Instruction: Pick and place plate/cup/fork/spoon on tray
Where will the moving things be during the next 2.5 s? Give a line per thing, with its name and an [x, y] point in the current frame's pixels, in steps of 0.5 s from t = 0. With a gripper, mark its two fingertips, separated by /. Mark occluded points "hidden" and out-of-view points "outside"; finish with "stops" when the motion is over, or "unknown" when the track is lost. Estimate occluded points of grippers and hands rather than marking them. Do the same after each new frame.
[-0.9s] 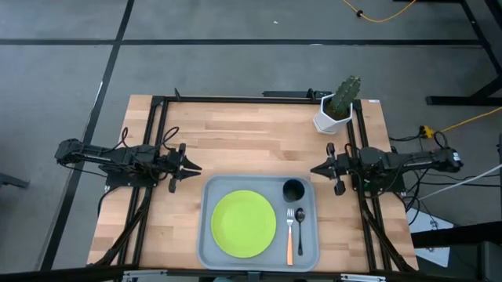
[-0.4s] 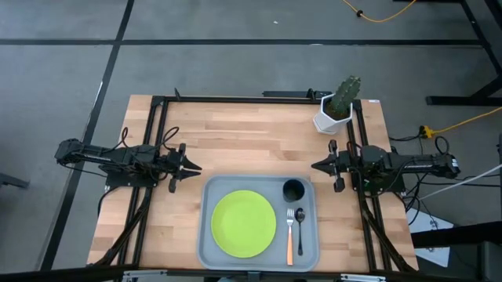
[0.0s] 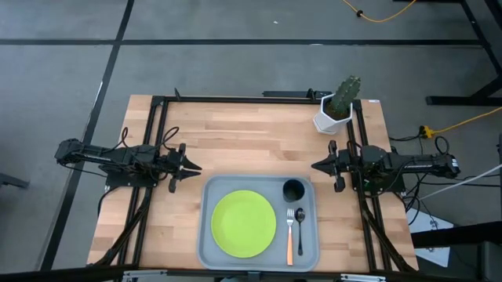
robot's left gripper: [202, 170]/[201, 174] [200, 167]/[199, 171] [200, 161]/[199, 166] [200, 151]/[200, 155] stops

